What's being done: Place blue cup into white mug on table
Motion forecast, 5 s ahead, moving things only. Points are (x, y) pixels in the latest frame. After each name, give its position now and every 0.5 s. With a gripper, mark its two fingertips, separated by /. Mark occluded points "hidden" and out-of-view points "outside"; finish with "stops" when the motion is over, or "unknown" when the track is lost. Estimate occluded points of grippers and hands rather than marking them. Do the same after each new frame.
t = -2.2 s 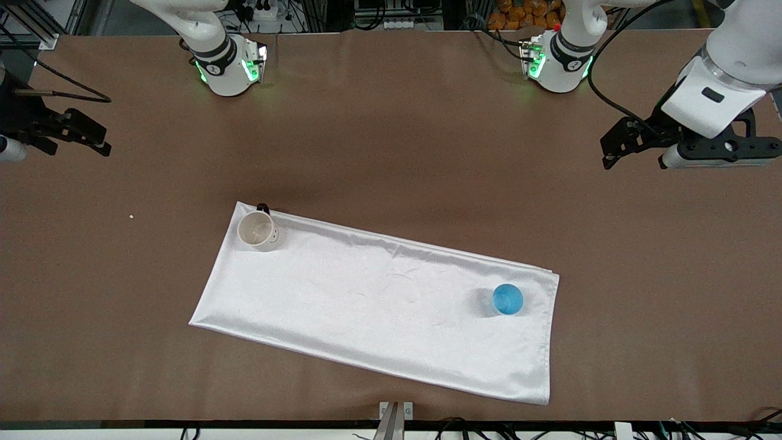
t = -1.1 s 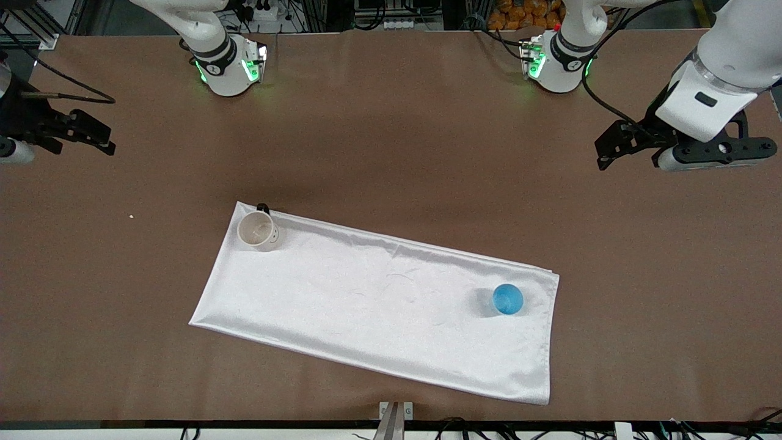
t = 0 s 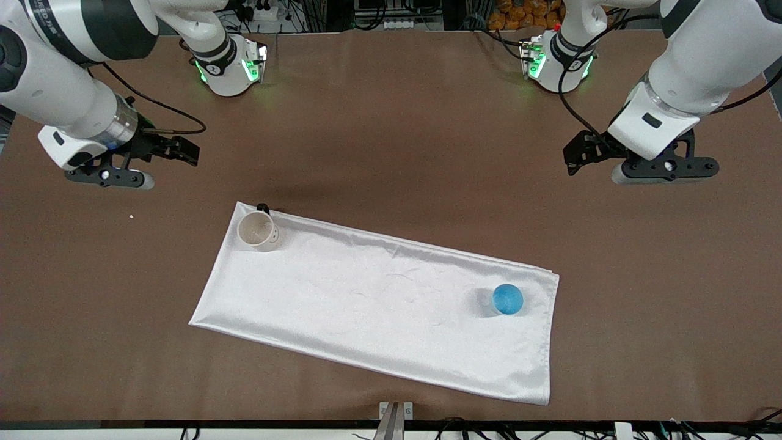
white mug: (258, 230) (258, 230) (258, 230) (258, 230) (258, 230) (258, 230) (257, 233) (256, 241) (260, 239) (284, 228) (317, 212)
robot's left gripper: (571, 172)/(620, 172) (545, 194)/(593, 197) (522, 223)/(567, 227) (510, 242)/(553, 246) (499, 262)/(540, 269) (485, 273)/(523, 281) (482, 281)/(519, 291) (477, 287)/(512, 300) (476, 285)/(509, 299) (476, 285)/(505, 299) (488, 293)/(494, 296)
robot's right gripper: (151, 157)/(194, 161) (184, 165)/(222, 171) (226, 175)/(260, 182) (239, 185)/(271, 192) (256, 199)/(286, 206) (255, 206)/(285, 212) (245, 215)/(275, 220) (255, 221)/(266, 223) (261, 221)/(267, 222) (286, 206)/(293, 207) (323, 188)/(329, 189)

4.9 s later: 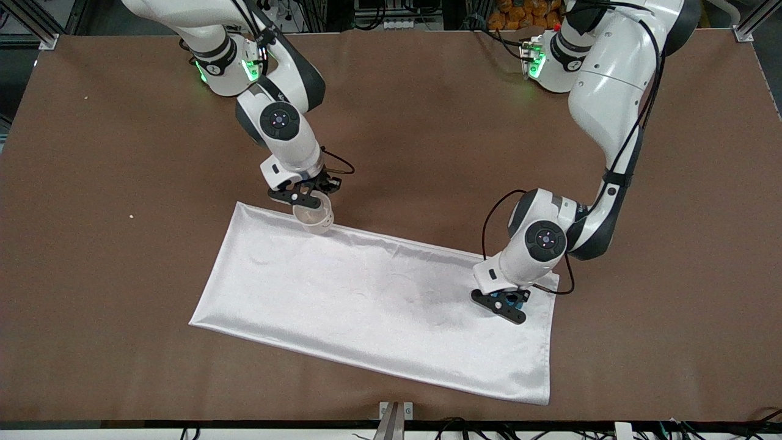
white mug: (314, 213) (330, 207) (346, 201) (362, 196) stops
blue cup: (507, 299) (509, 301) (511, 302) (513, 303) (524, 307) (550, 276) (567, 229) (544, 202) (484, 195) (415, 194) (379, 194)
robot's left gripper: (485, 291)/(498, 298) (491, 296)/(493, 297) (491, 296)/(493, 297) (496, 304)/(498, 305) (511, 301)/(512, 302) (536, 267)/(538, 268) (555, 213)/(558, 214) (528, 192)/(530, 193) (458, 183)/(460, 184) (398, 186)/(400, 187) (366, 188)/(368, 190)
robot's right gripper: (317, 191)/(324, 192) (347, 176)/(353, 177) (363, 175)/(369, 176) (363, 173)/(375, 176) (365, 164)/(394, 174) (364, 148)/(395, 159) (323, 174)/(358, 179) (252, 214)/(287, 218) (168, 236)/(206, 236) (117, 216)/(158, 215) (83, 193)/(129, 193)

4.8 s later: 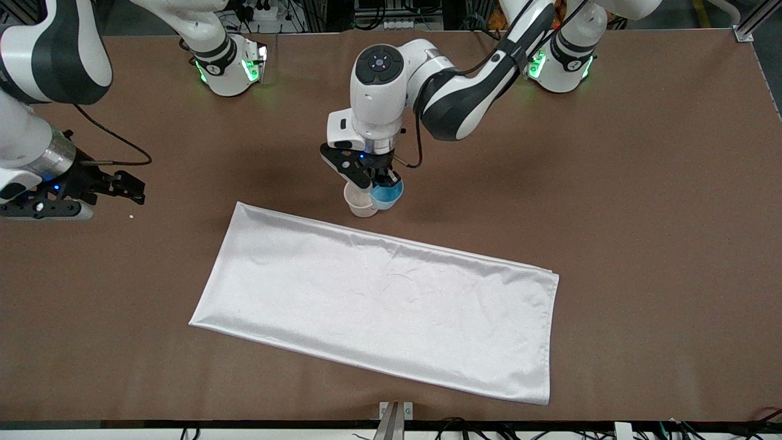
blue cup: (386, 193) (368, 194) (362, 192) stops
robot's left gripper: (372, 183)/(373, 184) (358, 187)/(359, 188) (352, 182)/(353, 183) (351, 178)/(352, 179) (345, 177)/(356, 189) (333, 169)/(354, 191) (353, 163)/(381, 184) (392, 169)/(428, 188) (440, 180)/(484, 193) (494, 168)/(544, 175) (546, 156)/(597, 155)
robot's right gripper: (96, 201)/(140, 200) (72, 184)/(118, 184) (62, 178)/(110, 177) stops

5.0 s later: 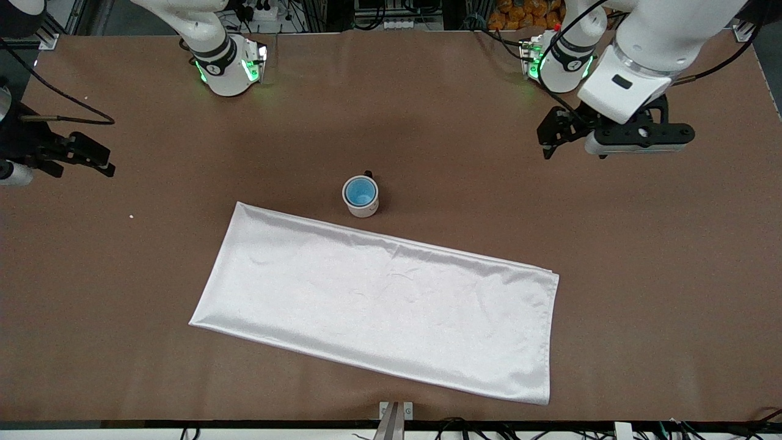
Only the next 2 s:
robot's left gripper: (546, 156)/(597, 155) (591, 163)/(640, 156) (622, 164)/(671, 155) (635, 163)/(685, 157) (635, 163)/(686, 159)

